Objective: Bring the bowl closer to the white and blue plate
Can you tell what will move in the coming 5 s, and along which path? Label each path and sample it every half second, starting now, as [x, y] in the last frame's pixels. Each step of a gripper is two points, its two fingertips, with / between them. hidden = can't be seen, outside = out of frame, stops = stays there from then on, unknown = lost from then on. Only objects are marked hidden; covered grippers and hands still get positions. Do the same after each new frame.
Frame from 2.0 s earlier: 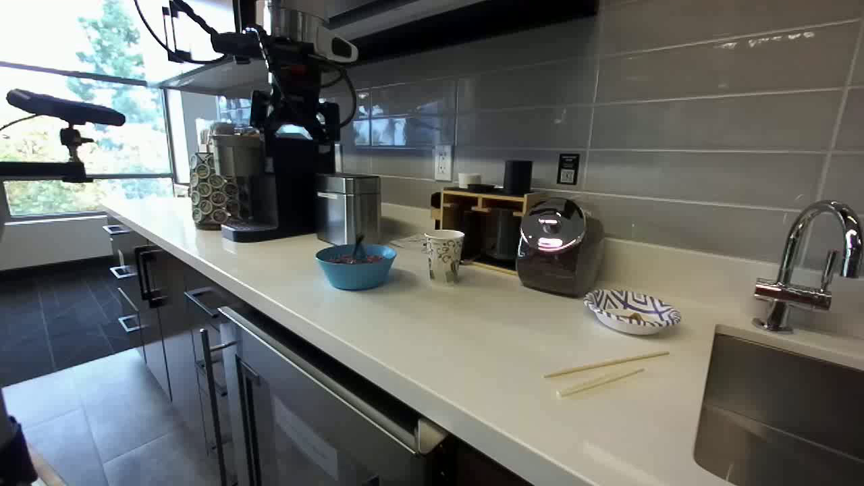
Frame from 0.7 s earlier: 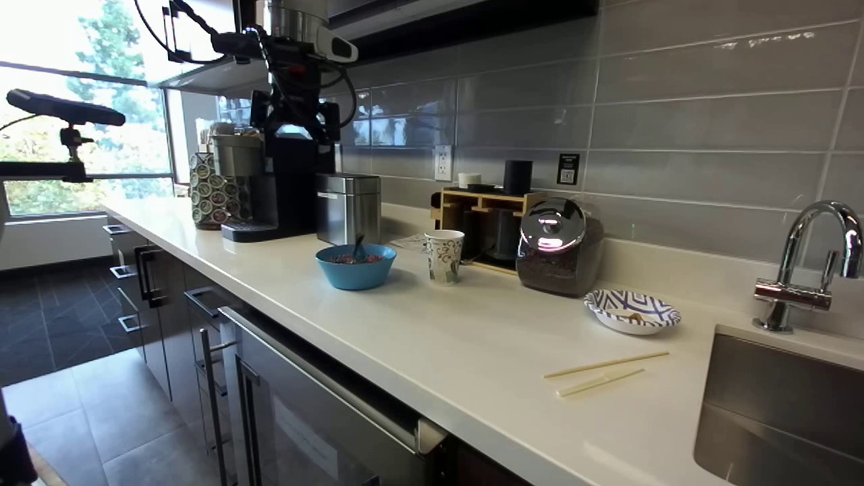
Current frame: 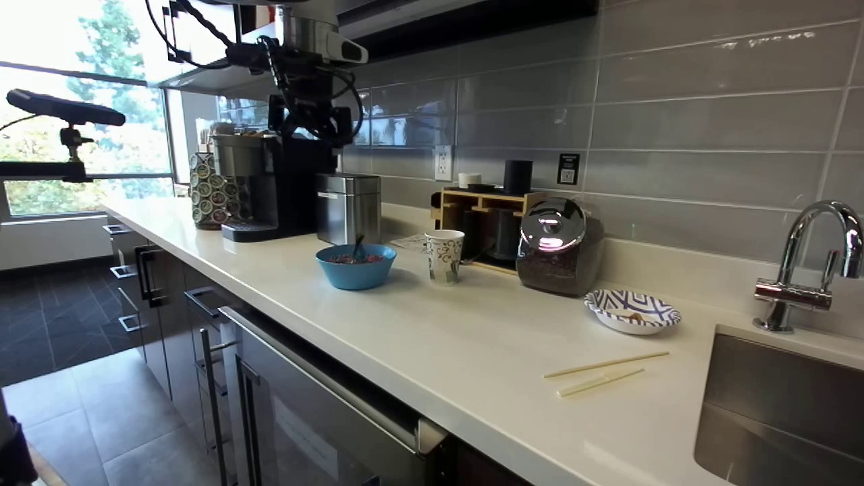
gripper: [332, 168]/[290, 159] [351, 210]/[315, 196] [360, 248]/[331, 229] [367, 256]/[340, 236] [374, 258]/[349, 237] [376, 267]/[366, 253] [375, 268]/[373, 264] [378, 271]/[376, 265] [378, 270]/[378, 269] stops

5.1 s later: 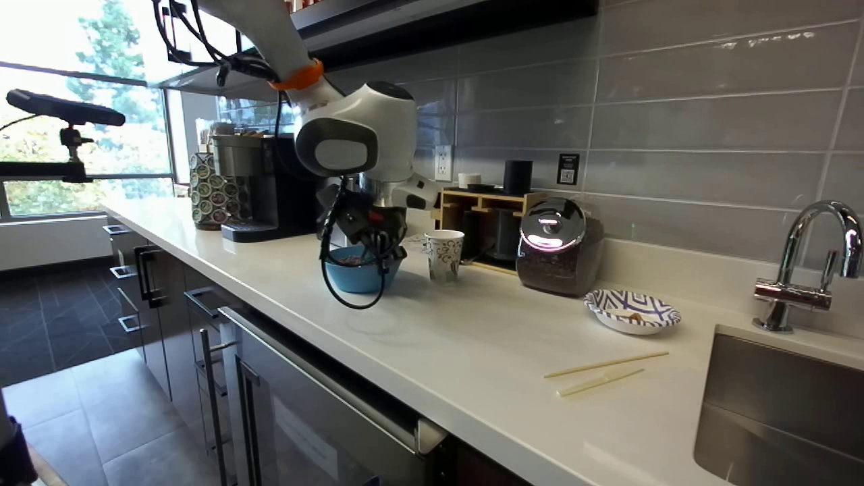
blue bowl with cereal and spoon: [363, 270] [369, 276] [386, 289] [410, 301] [435, 309] [464, 312] [500, 311] [518, 302] stops
gripper: [383, 272]/[383, 271] [390, 278]/[389, 278] [406, 291]/[405, 290] [431, 308]/[431, 307] [447, 320]/[447, 320] [467, 324]/[467, 323] [493, 325]/[494, 324] [511, 313]/[511, 312] [511, 307]/[513, 293] [501, 302]/[498, 266] [481, 264]/[454, 239]

